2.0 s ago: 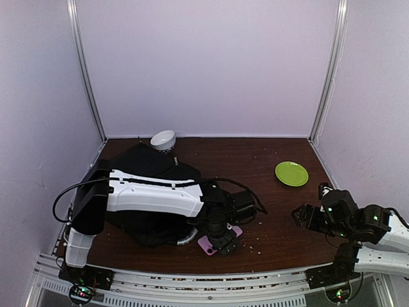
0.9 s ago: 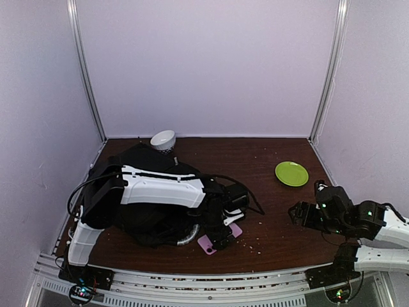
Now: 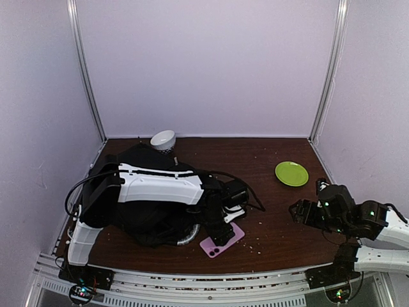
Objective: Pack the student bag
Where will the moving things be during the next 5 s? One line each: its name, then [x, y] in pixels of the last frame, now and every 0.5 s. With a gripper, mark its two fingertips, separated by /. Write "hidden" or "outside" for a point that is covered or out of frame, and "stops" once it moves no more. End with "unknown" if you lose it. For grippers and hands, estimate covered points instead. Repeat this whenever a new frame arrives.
pink smartphone: [222, 240] [223, 240] [223, 240] [223, 240] [221, 239] [220, 236] [222, 228] [224, 220] stops
left gripper: [219, 246]/[233, 236] [222, 245]/[237, 234] [229, 248]/[243, 237] [229, 249]/[243, 239] [228, 248]/[240, 240] [227, 246]/[239, 237] [228, 236]/[241, 226] [229, 227]/[242, 216] [228, 229]/[242, 217] [229, 228]/[242, 216] [230, 226]/[243, 214]
right gripper: [289, 208]/[293, 217] [278, 213]/[282, 220] [276, 213]/[280, 220] [280, 213]/[284, 220] [281, 213]/[285, 220] [280, 213]/[284, 220] [274, 215]/[280, 223] [260, 213]/[271, 226] [249, 203]/[259, 220] [243, 201]/[249, 214] [243, 202]/[247, 210]

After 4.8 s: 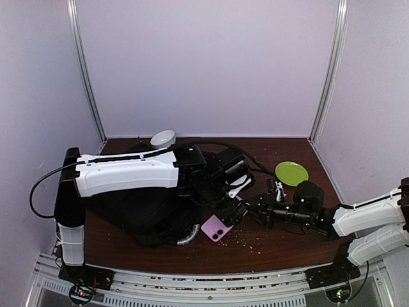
pink smartphone: [224, 219] [224, 217] [228, 198] [235, 184] [243, 191] [242, 191] [243, 191] [243, 191] [219, 163] [176, 138] [175, 159]
left gripper: [230, 226]/[243, 214] [230, 224]/[243, 212] [200, 192]/[200, 191] [184, 164]/[182, 171] [207, 158]/[206, 163] [231, 178]/[230, 183] [235, 184]/[234, 188] [239, 189]/[238, 194] [215, 162]/[214, 166] [171, 139]/[171, 144] [168, 160]/[167, 164]
right gripper: [242, 202]/[247, 211] [243, 202]/[247, 209] [240, 181]/[242, 186] [238, 176]/[240, 179] [236, 201]/[239, 203] [234, 203]/[238, 204] [233, 203]/[237, 205] [232, 204]/[236, 205] [231, 194]/[237, 198] [203, 190]/[212, 209] [196, 162]/[197, 168]

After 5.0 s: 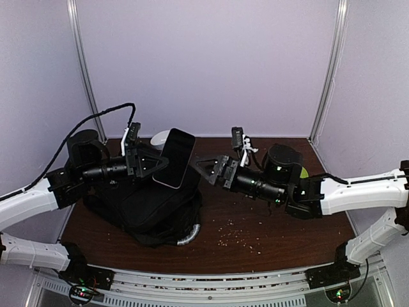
pink smartphone: [174, 159] [191, 163] [208, 167] [226, 172] [249, 190] [245, 201] [219, 205] [188, 207] [178, 209] [179, 213] [182, 217]
black backpack: [146, 195] [146, 195] [146, 195] [146, 195] [146, 195] [148, 195] [152, 197] [156, 199] [158, 199] [159, 200] [162, 202]
left gripper: [168, 159]/[167, 164] [167, 168]/[165, 172] [165, 176]/[162, 181] [164, 185]/[160, 190] [172, 211]/[177, 214] [171, 210]/[179, 208] [168, 202]/[176, 198] [168, 201]/[175, 197] [170, 201]/[178, 198] [174, 205]/[181, 202] [181, 212]/[189, 209]
right gripper: [195, 162]/[196, 168] [205, 166]/[206, 171] [215, 170]/[217, 175] [226, 175]/[227, 179] [250, 194]/[251, 198] [246, 203]/[247, 207] [221, 206]/[223, 211] [194, 210]/[196, 215] [189, 210]/[190, 215] [205, 206]/[206, 212] [213, 213]/[214, 218]

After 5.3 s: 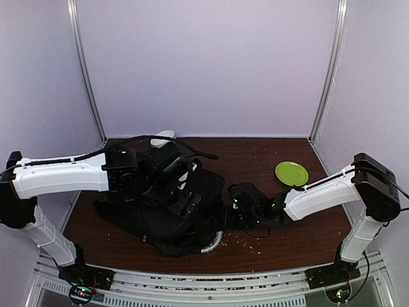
black backpack: [164, 203] [182, 197] [188, 194] [191, 191] stops
left gripper: [182, 217]/[192, 212] [169, 199]/[169, 205] [169, 188]/[168, 194] [171, 179]/[170, 184] [167, 185]/[166, 191] [162, 196]/[161, 202] [160, 201]/[159, 207] [161, 203]/[160, 209] stops
right gripper: [214, 214]/[215, 220] [236, 193]/[237, 199] [236, 193]/[238, 199] [233, 197]/[235, 202] [235, 205]/[238, 211] [241, 213]/[243, 218] [243, 215]/[245, 220] [244, 213]/[246, 219] [245, 212]/[247, 217] [245, 210]/[247, 216] [245, 205]/[247, 211]

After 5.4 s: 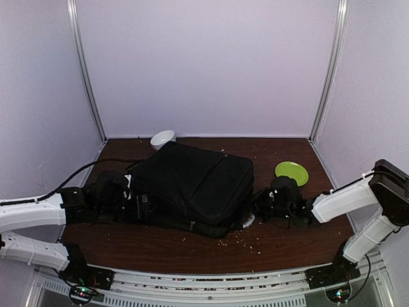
black backpack: [190, 191] [190, 191] [190, 191] [190, 191] [190, 189] [187, 188] [182, 186] stops
left gripper: [162, 205]/[161, 211] [163, 205]/[162, 211] [163, 205]/[162, 210] [158, 194]/[156, 200] [155, 193]/[154, 199] [156, 198]/[155, 204] [156, 203]/[155, 209] stops
right gripper: [245, 202]/[247, 207] [230, 211]/[233, 217] [215, 220]/[219, 227] [226, 203]/[232, 215] [235, 195]/[241, 206] [236, 194]/[240, 204] [234, 193]/[238, 203] [222, 206]/[226, 215] [203, 213]/[206, 221] [197, 216]/[200, 222] [199, 216]/[201, 221]

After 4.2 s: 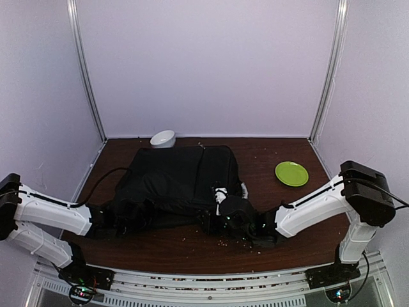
black backpack: [180, 186] [179, 186] [179, 187] [178, 187] [179, 187] [179, 188] [178, 191] [178, 193] [174, 197] [187, 198] [212, 192]
left gripper: [157, 205]/[157, 211] [157, 205]/[156, 211] [156, 205]/[155, 211] [155, 206]/[154, 212] [155, 206]/[155, 212] [155, 206]/[154, 212] [150, 210]/[149, 215] [144, 208]/[144, 214] [144, 204]/[144, 210] [162, 195]/[161, 200] [190, 174]/[189, 180]
right gripper: [196, 216]/[199, 223] [198, 216]/[201, 222] [200, 216]/[202, 221] [204, 217]/[205, 221] [215, 217]/[217, 221] [228, 215]/[229, 220] [234, 215]/[236, 220] [235, 216]/[237, 221] [238, 191]/[242, 200] [236, 195]/[240, 203] [246, 204]/[250, 212]

